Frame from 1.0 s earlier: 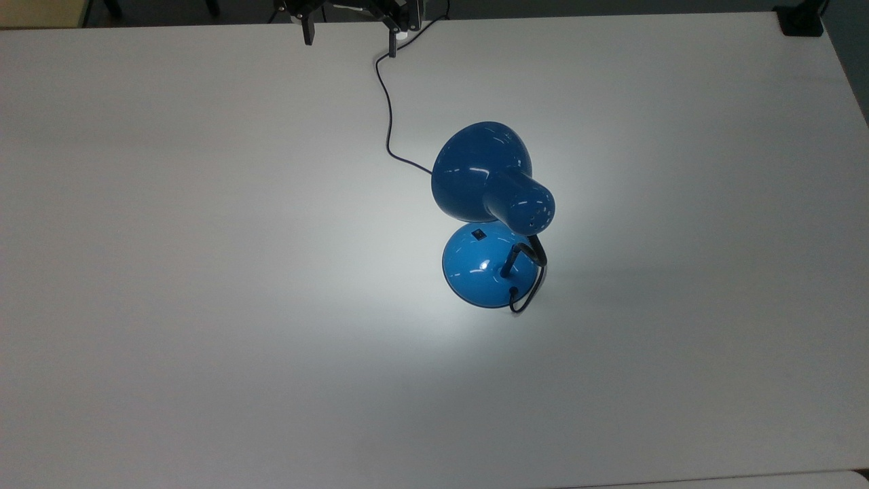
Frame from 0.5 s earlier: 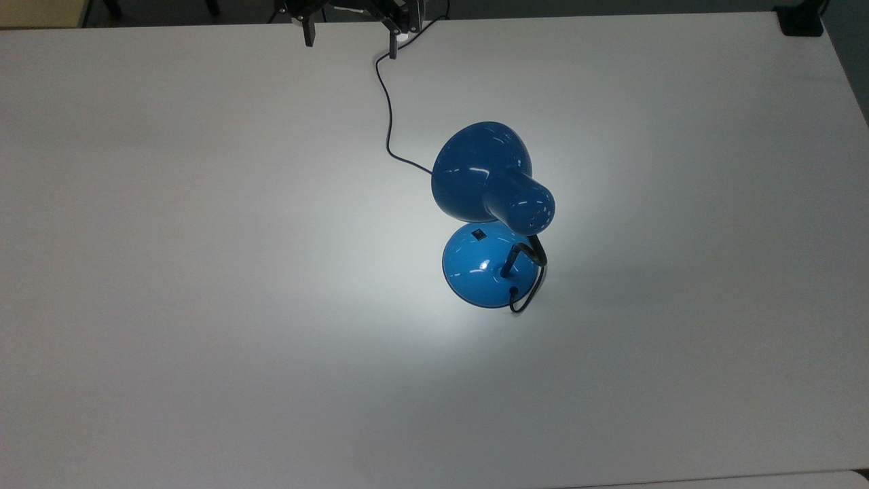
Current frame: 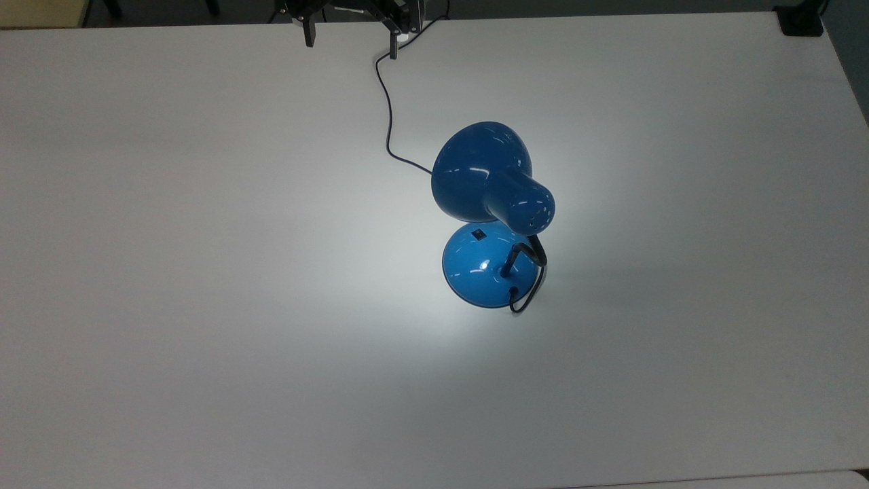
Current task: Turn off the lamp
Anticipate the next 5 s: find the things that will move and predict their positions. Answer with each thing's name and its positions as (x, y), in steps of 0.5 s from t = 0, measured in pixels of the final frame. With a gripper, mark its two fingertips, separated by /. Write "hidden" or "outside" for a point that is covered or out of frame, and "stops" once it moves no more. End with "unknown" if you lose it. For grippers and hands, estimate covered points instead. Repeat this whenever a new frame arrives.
gripper: (318, 48)/(391, 62) (329, 57)/(380, 66) (357, 66)/(358, 66) (387, 88)/(388, 88) (419, 152)/(420, 152) (430, 192)/(430, 191) (454, 212)/(454, 212) (461, 224)/(461, 224) (463, 229)/(463, 228) (463, 228)/(463, 228) (452, 202)/(453, 202)

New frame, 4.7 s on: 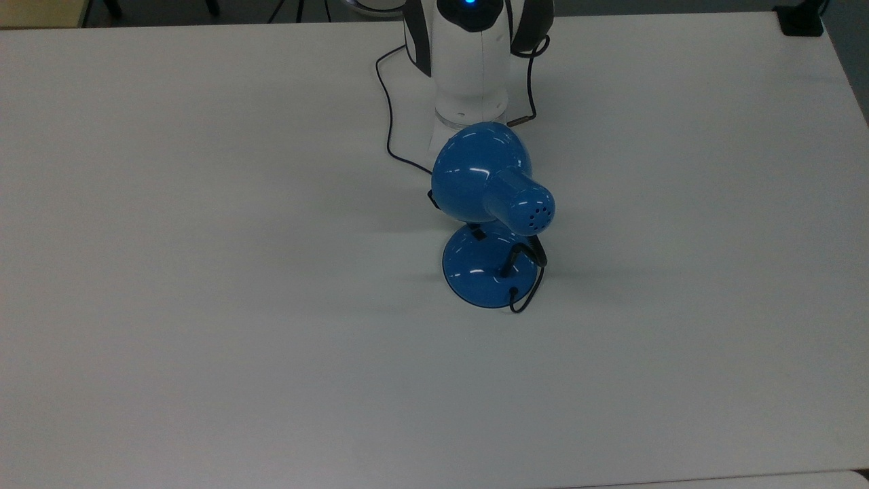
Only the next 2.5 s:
gripper: (460, 222)/(461, 222) (444, 167)/(444, 167) (401, 101)/(404, 101) (356, 73)/(406, 76) (334, 56)/(406, 61) (311, 41)/(385, 50)

